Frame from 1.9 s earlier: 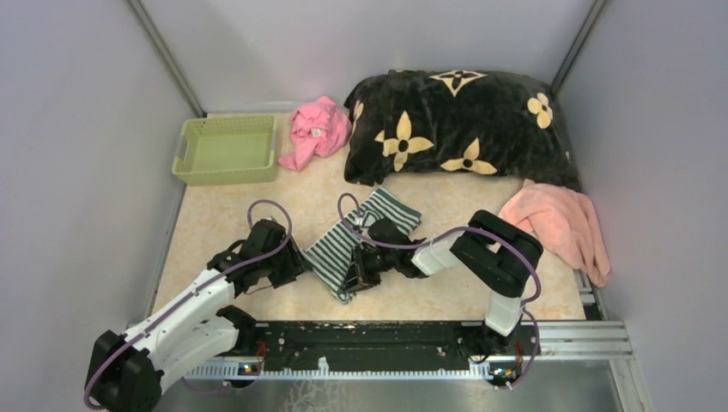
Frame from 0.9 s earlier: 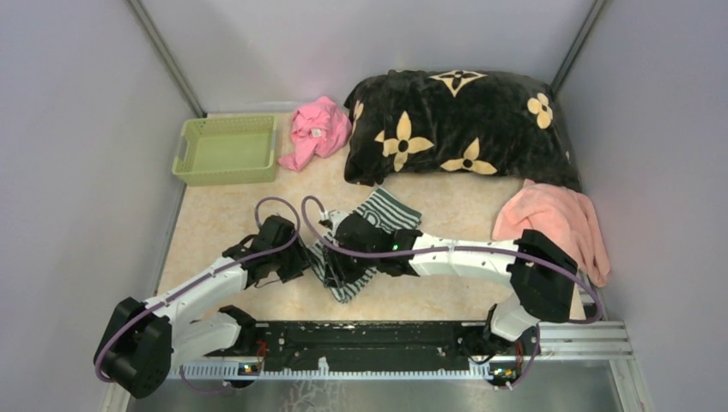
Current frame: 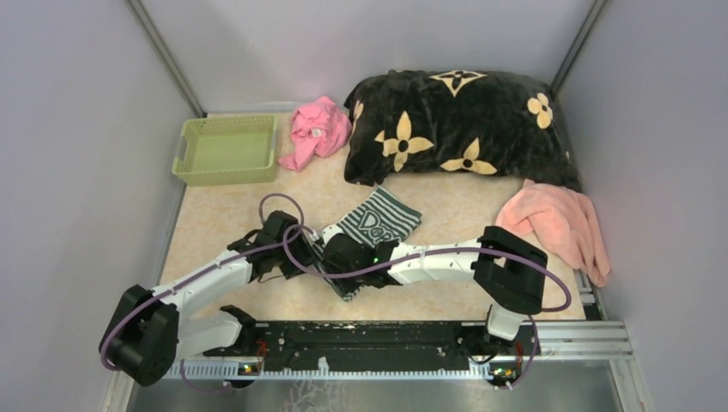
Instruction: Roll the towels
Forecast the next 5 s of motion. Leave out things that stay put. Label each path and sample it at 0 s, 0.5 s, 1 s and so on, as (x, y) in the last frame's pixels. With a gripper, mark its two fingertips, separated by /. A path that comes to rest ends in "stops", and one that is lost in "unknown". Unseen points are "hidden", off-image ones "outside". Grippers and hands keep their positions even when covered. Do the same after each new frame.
robot's right gripper: (335, 287)/(343, 280) (343, 283)/(350, 278) (326, 284)/(336, 273) (339, 288)/(348, 277) (347, 284)/(351, 279) (341, 290)/(343, 288) (338, 293)/(340, 292) (345, 289)/(346, 289) (347, 286)/(351, 286) (340, 277)/(352, 268) (332, 293)/(343, 278)

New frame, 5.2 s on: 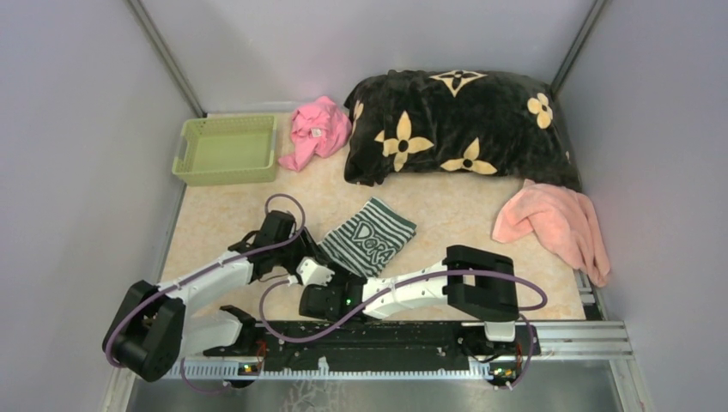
green striped towel: (362, 245) (361, 246) (359, 249) (358, 252) (358, 252) (358, 252) (359, 252) (359, 252) (354, 257) stops
robot's left gripper: (316, 269)/(329, 260) (313, 268)/(330, 257) (301, 263)/(320, 249) (311, 270)/(329, 257) (320, 265)/(331, 257) (319, 265)/(330, 257) (317, 266)/(331, 256) (308, 258)/(327, 245) (315, 268)/(332, 256) (323, 266)/(332, 260) (323, 266)/(332, 260)
robot's right gripper: (342, 290)/(352, 275) (348, 285)/(353, 278) (340, 289)/(345, 285) (340, 287)/(343, 286) (342, 285)/(353, 278) (329, 289)/(344, 271) (340, 292)/(347, 281) (347, 283)/(349, 280) (343, 288)/(345, 287) (340, 288)/(349, 284) (323, 291)/(340, 273)

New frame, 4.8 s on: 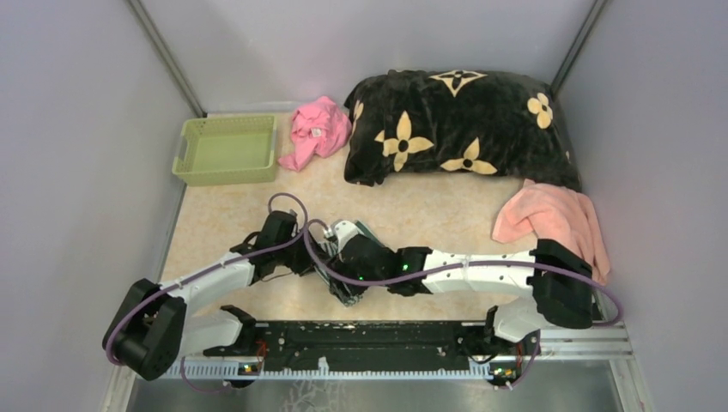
green striped towel: (353, 259) (353, 259) (351, 261) (347, 264) (346, 266) (346, 266) (346, 266) (346, 266) (344, 267) (339, 270) (337, 272)
robot's left gripper: (323, 266)/(332, 260) (322, 266)/(332, 259) (316, 268)/(333, 256) (307, 263)/(326, 249) (310, 274)/(328, 262) (317, 270)/(328, 263) (317, 270)/(327, 263) (314, 271)/(329, 261) (302, 265)/(324, 250) (308, 274)/(327, 260) (317, 269)/(326, 262)
robot's right gripper: (331, 289)/(348, 274) (336, 298)/(350, 280) (346, 288)/(350, 284) (341, 291)/(344, 288) (340, 291)/(342, 290) (336, 294)/(351, 283) (325, 299)/(340, 278) (341, 293)/(346, 285) (341, 290)/(347, 284) (335, 294)/(339, 291) (334, 293)/(342, 288)

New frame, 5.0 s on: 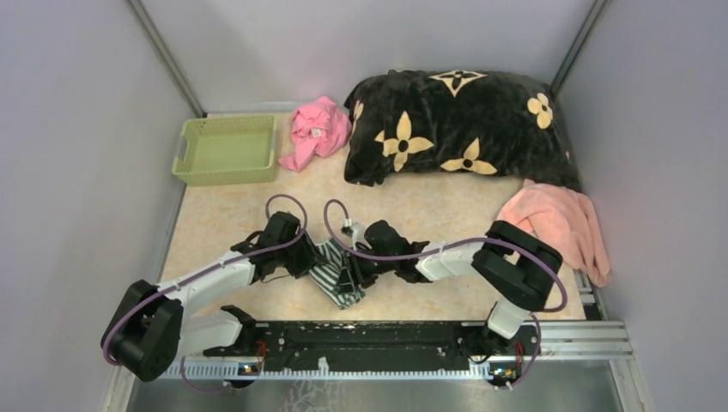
green striped towel: (337, 272) (336, 272) (334, 273) (329, 274) (325, 276) (322, 278) (326, 274) (297, 196) (260, 121) (248, 135) (222, 147)
robot's left gripper: (317, 269)/(326, 262) (316, 268)/(326, 262) (315, 269)/(328, 261) (305, 264)/(327, 250) (310, 289)/(329, 272) (317, 286)/(331, 271) (324, 277)/(331, 270) (295, 200)/(303, 194) (254, 116)/(262, 111) (250, 142)/(256, 138) (216, 158)/(226, 155)
robot's right gripper: (334, 292)/(342, 288) (330, 297)/(347, 279) (336, 298)/(346, 285) (337, 295)/(345, 288) (327, 298)/(333, 295) (324, 300)/(330, 300) (323, 297)/(333, 295) (354, 275)/(378, 263) (375, 267)/(401, 251) stops

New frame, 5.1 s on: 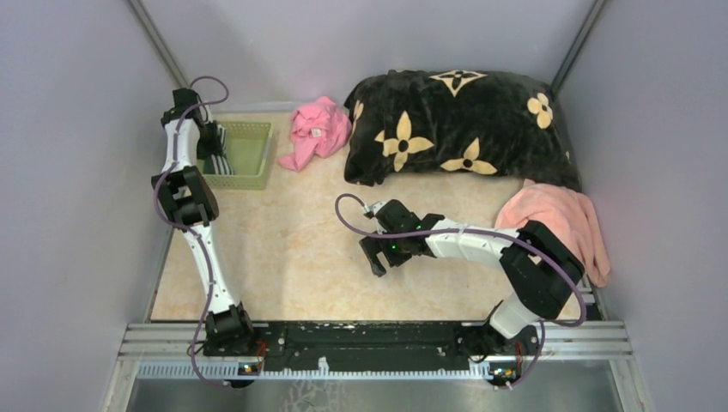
green striped towel: (215, 150) (196, 151) (188, 148) stops
peach towel: (557, 225) (557, 225) (557, 225) (557, 225) (557, 225) (557, 225) (557, 225) (530, 227) (459, 230) (427, 232) (427, 232)
robot's left gripper: (210, 161)/(220, 158) (184, 157)/(199, 157) (174, 153)/(200, 156) (178, 147)/(208, 149) (190, 123)/(223, 121) (232, 169)/(264, 164) (257, 193)/(289, 194) (263, 188)/(294, 191) (269, 188)/(299, 193) (290, 202)/(316, 205) (312, 229)/(335, 226)
robot's right gripper: (375, 271)/(399, 255) (377, 270)/(402, 254) (375, 265)/(401, 250) (380, 265)/(406, 249) (395, 230)/(427, 218) (474, 199)/(510, 210) (494, 217)/(516, 230) (453, 228)/(454, 228) (312, 212)/(320, 211) (390, 222)/(406, 221) (406, 204)/(419, 204)

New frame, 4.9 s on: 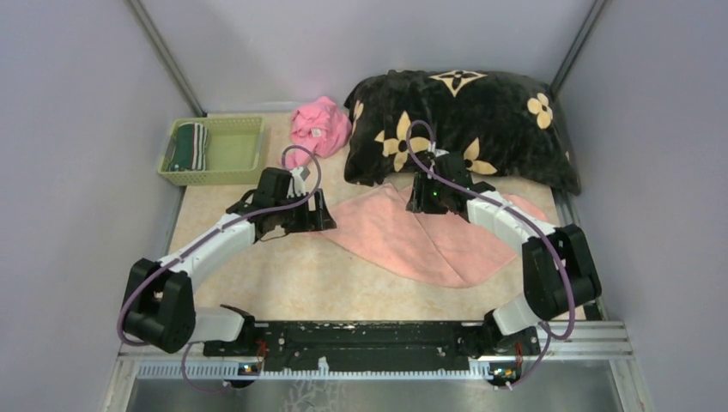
peach towel: (427, 232) (427, 232) (430, 232) (416, 228) (409, 226) (409, 226) (409, 226) (402, 228) (369, 228) (366, 228) (361, 221)
robot's left gripper: (312, 227)/(335, 225) (312, 233)/(333, 228) (323, 222)/(334, 219) (308, 198)/(325, 191) (286, 231)/(307, 222) (286, 262)/(305, 254) (293, 258)/(306, 253) (287, 252)/(287, 252) (240, 227)/(240, 227) (235, 217)/(235, 217) (229, 217)/(229, 217)
robot's right gripper: (408, 208)/(421, 208) (400, 206)/(409, 206) (395, 206)/(396, 206) (322, 243)/(324, 241) (339, 252)/(353, 239) (413, 227)/(438, 223) (425, 228)/(451, 226) (429, 225)/(457, 224) (466, 223)/(492, 232) (475, 248)/(495, 261) (457, 222)/(473, 229)

